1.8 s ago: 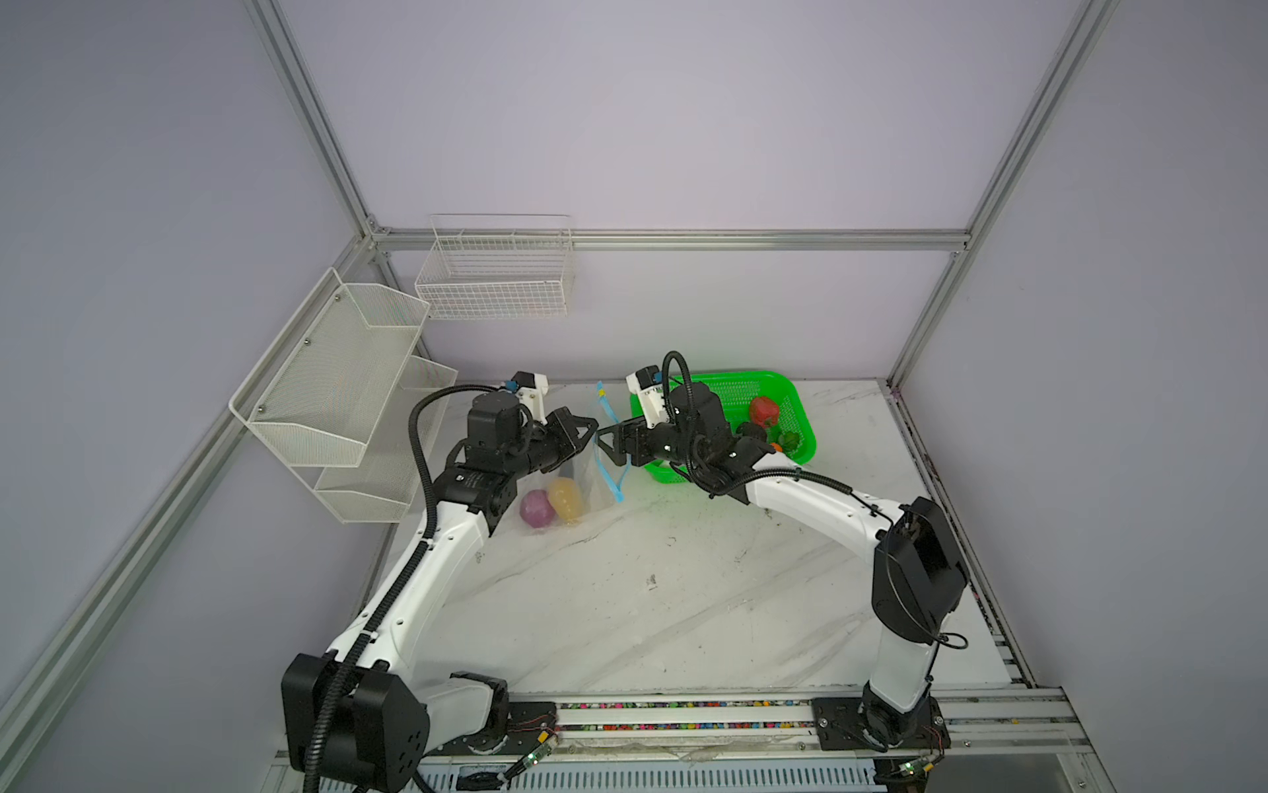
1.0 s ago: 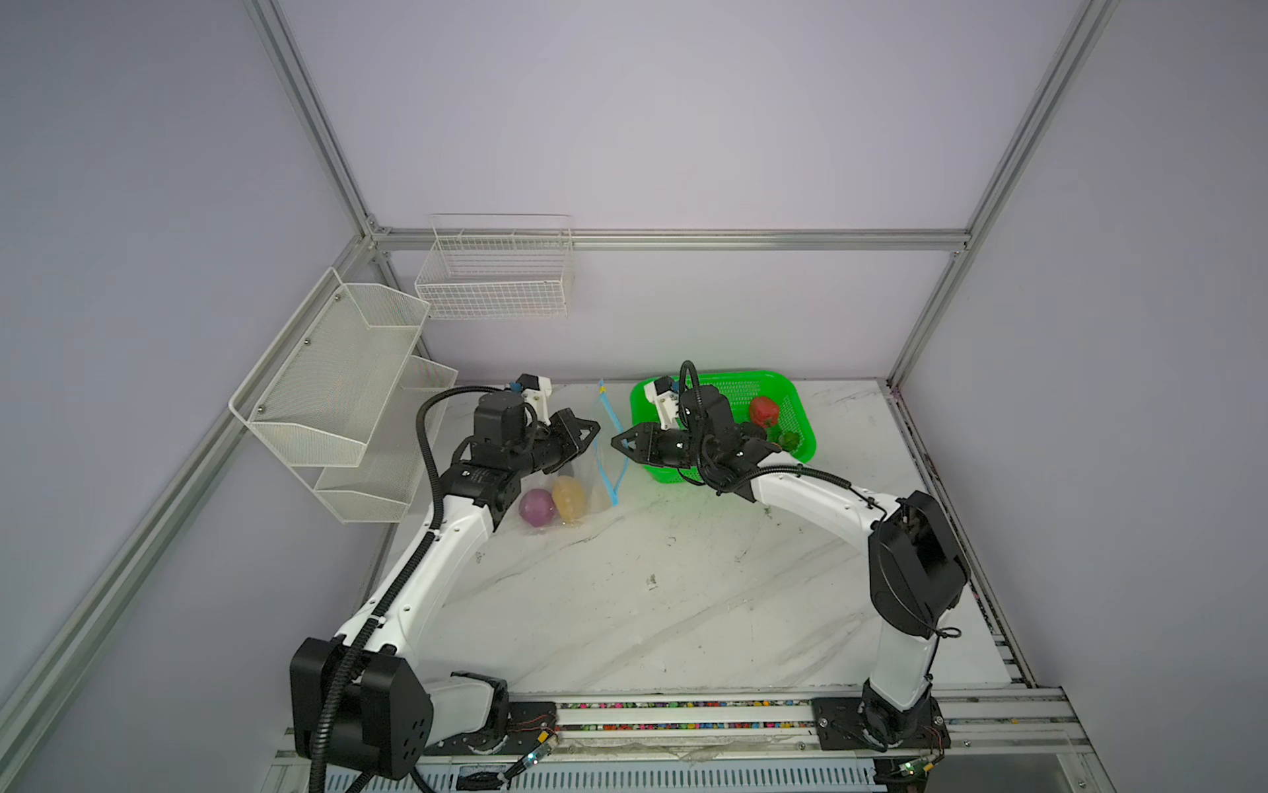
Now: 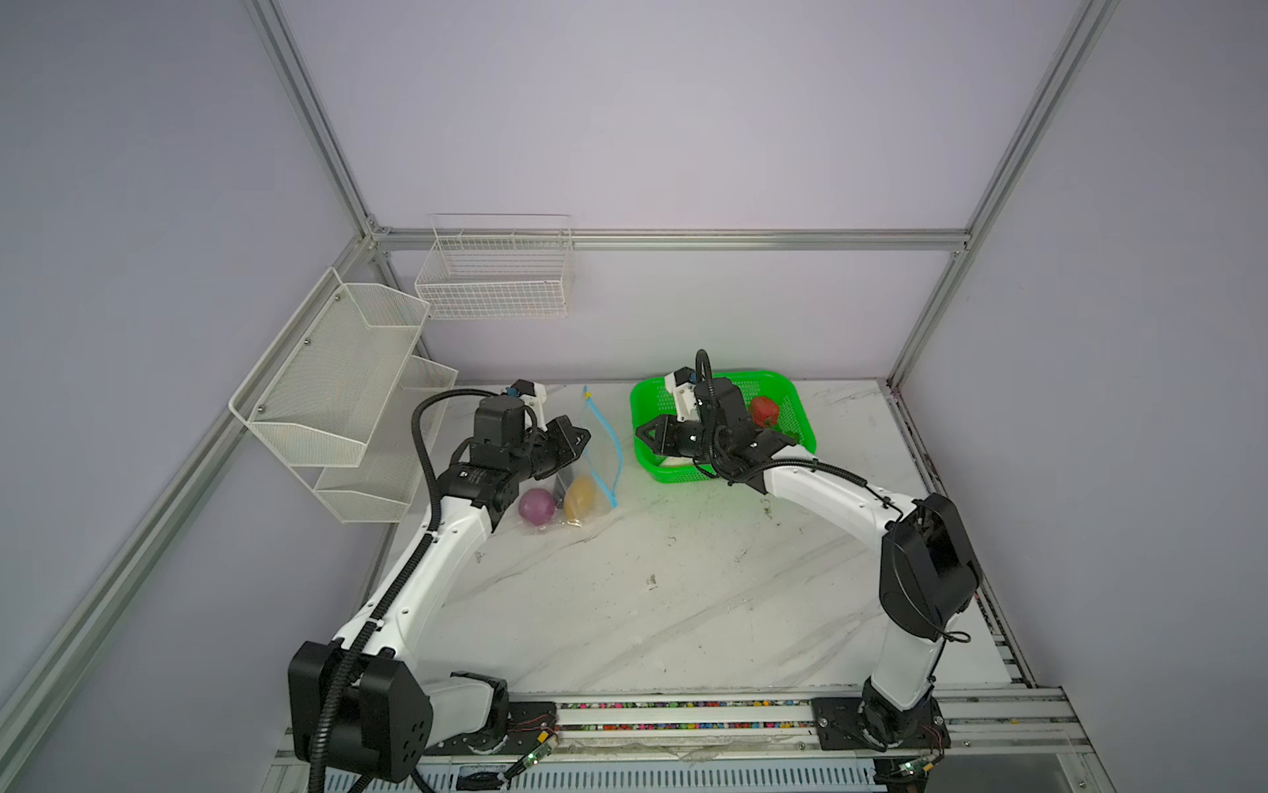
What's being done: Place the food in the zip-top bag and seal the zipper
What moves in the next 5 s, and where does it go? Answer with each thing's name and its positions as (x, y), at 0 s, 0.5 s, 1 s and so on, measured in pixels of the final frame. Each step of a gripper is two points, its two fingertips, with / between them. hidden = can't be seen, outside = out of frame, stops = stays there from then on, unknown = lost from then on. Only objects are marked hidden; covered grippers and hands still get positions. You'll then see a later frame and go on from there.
dark avocado: hidden (751, 434) (751, 434) (751, 434) (750, 434) (749, 434) (748, 431) (745, 425) (737, 423) (721, 416) (712, 419)
robot's left gripper: (588, 435)/(589, 435) (606, 439)/(606, 438) (619, 436)/(620, 436) stops
robot's right gripper: (638, 431)/(642, 432) (696, 395)/(713, 395) (745, 408)/(769, 407) (739, 426)/(765, 425) (733, 435)/(762, 433) (734, 435)/(760, 434) (734, 427)/(760, 426) (732, 415)/(757, 417) (728, 409)/(752, 411) (710, 409)/(736, 414) (706, 408)/(734, 413)

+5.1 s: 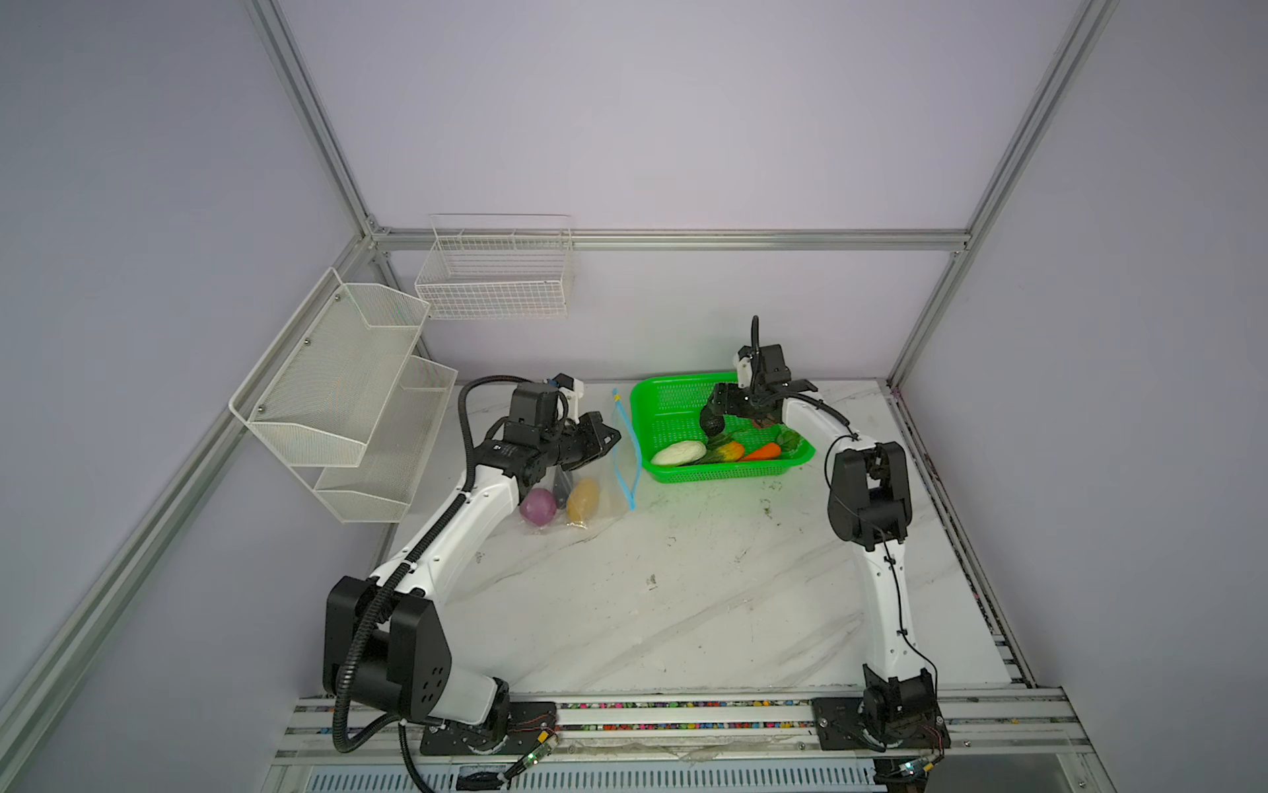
dark avocado: (711, 420) (711, 422) (711, 422) (710, 416) (708, 407) (691, 410) (648, 429) (631, 445) (622, 450) (609, 463) (582, 497)
robot's right gripper: (708, 402)/(737, 405) (692, 406)/(723, 402) (696, 420)/(723, 417) (699, 418)/(720, 415) (699, 402)/(719, 401) (690, 405)/(707, 406) (636, 428)/(648, 426) (624, 447)/(635, 445) (616, 450)/(629, 448) (608, 462)/(626, 458) (603, 457)/(625, 452)

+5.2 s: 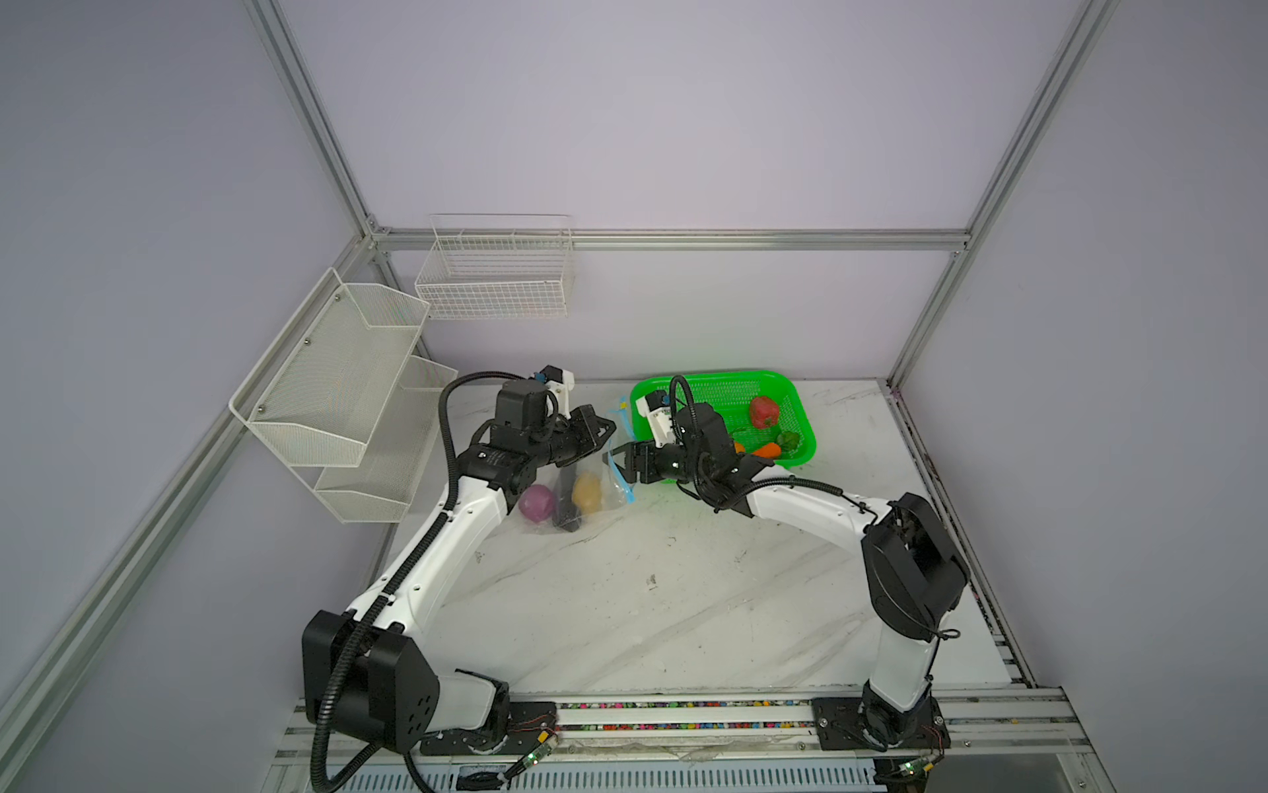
robot's right gripper: (604, 458)/(626, 453) (635, 432)/(662, 426) (711, 392)/(743, 391) (746, 391)/(777, 393) (751, 399)/(780, 400) (755, 403)/(784, 404) (750, 407)/(779, 408) (749, 408)/(775, 409) (751, 412)/(775, 413) (755, 396)/(779, 398) (748, 398)/(770, 402)

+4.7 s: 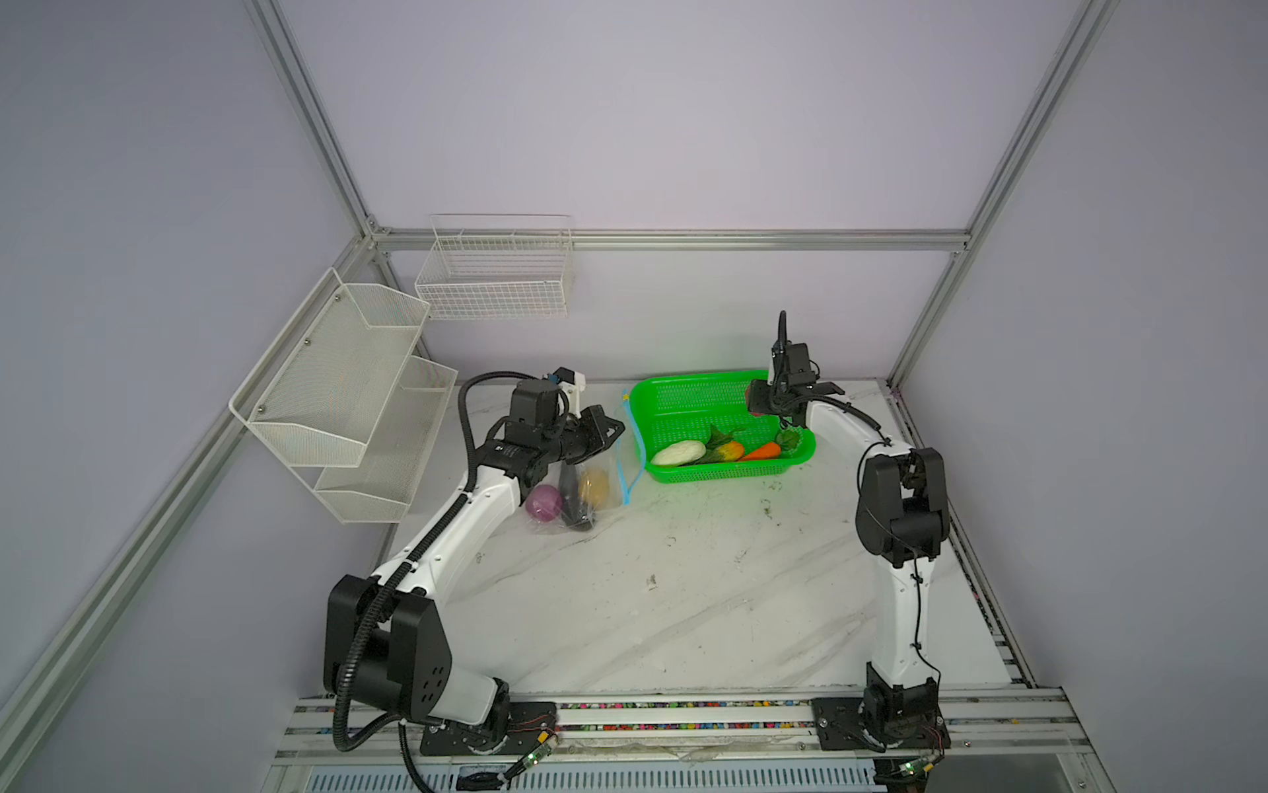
red pepper: (759, 398) (741, 408) (723, 417) (703, 424) (683, 429) (659, 435) (638, 438) (634, 441) (627, 446) (620, 456) (616, 466)
robot's right gripper: (752, 395)/(776, 397) (743, 397)/(765, 402) (718, 427)/(734, 434) (702, 420)/(722, 427) (686, 432)/(700, 441) (656, 434)/(668, 443) (639, 434)/(649, 443) (634, 441)/(645, 450) (626, 442)/(639, 448) (616, 452)/(633, 453) (614, 463)/(632, 464)

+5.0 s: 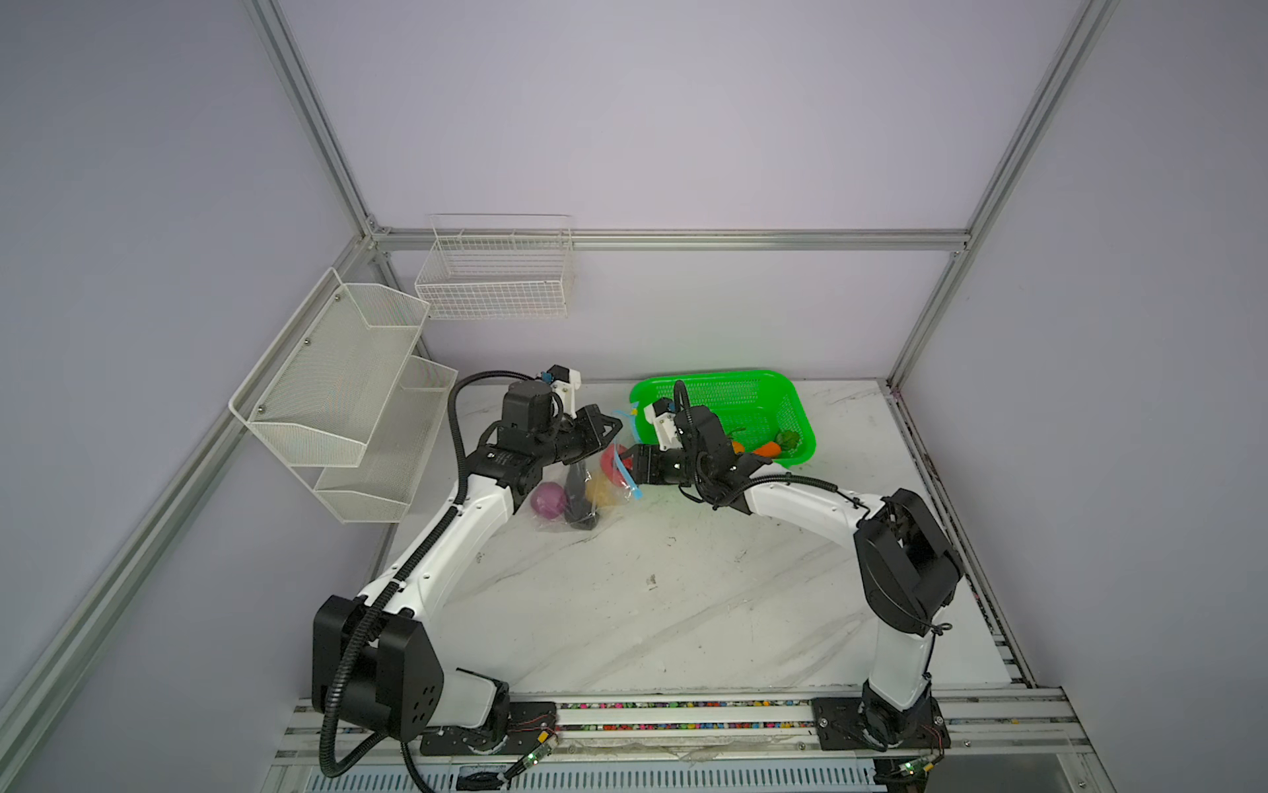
robot's right gripper: (614, 463)/(632, 464) (614, 463)/(634, 464) (612, 462)/(638, 463) (618, 445)/(645, 447) (646, 449)/(670, 453) (683, 409)/(710, 414) (676, 437)/(705, 431) (688, 452)/(705, 430) (682, 457)/(691, 435) (677, 451)/(685, 430) (675, 450)/(685, 426)

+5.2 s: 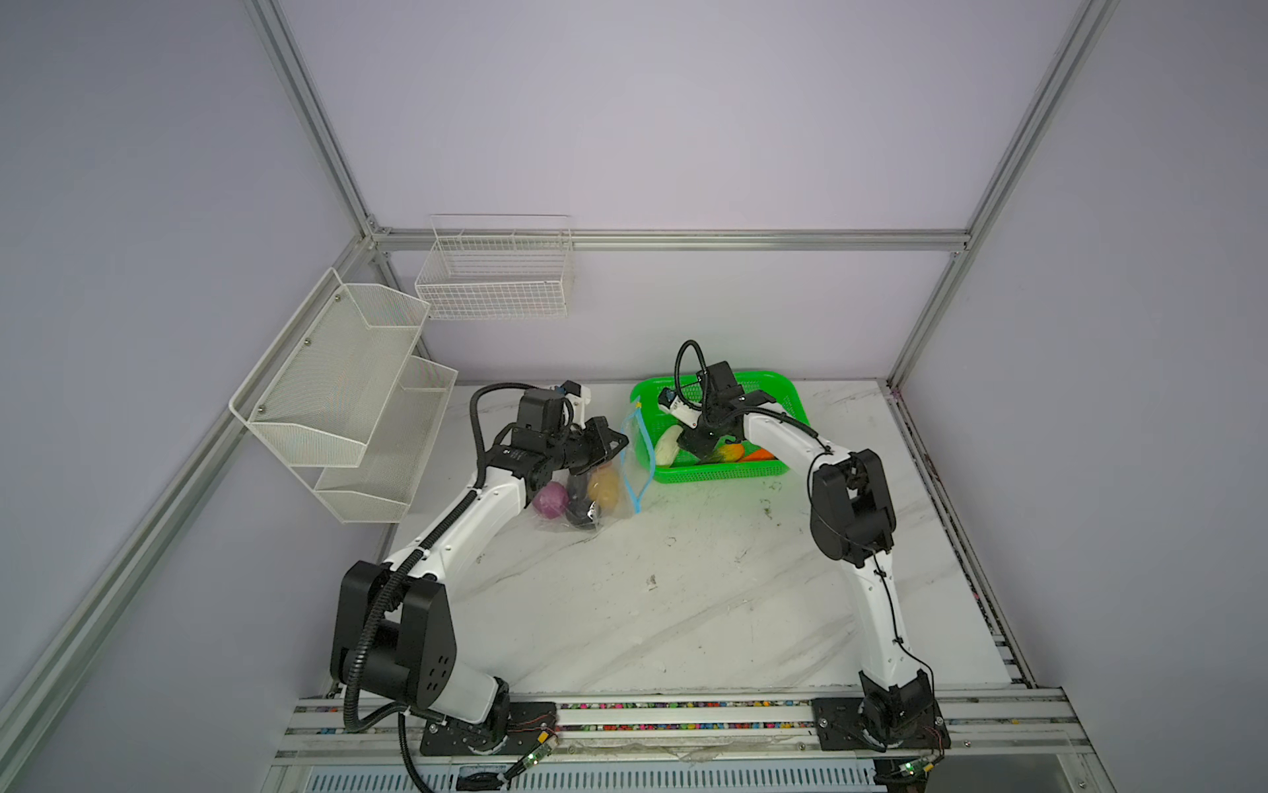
white radish with green leaves: (672, 438) (674, 438) (672, 438) (670, 438) (670, 438) (669, 438) (666, 438) (669, 439) (672, 440) (678, 433) (695, 414)
robot's right gripper: (679, 446)/(694, 422) (665, 404)/(688, 408) (666, 424)/(689, 435) (661, 432)/(684, 445) (665, 429)/(685, 441) (664, 429)/(679, 438) (662, 419)/(684, 432) (662, 435)/(686, 446) (664, 440)/(682, 447) (668, 436)/(685, 441) (687, 408)/(703, 413)

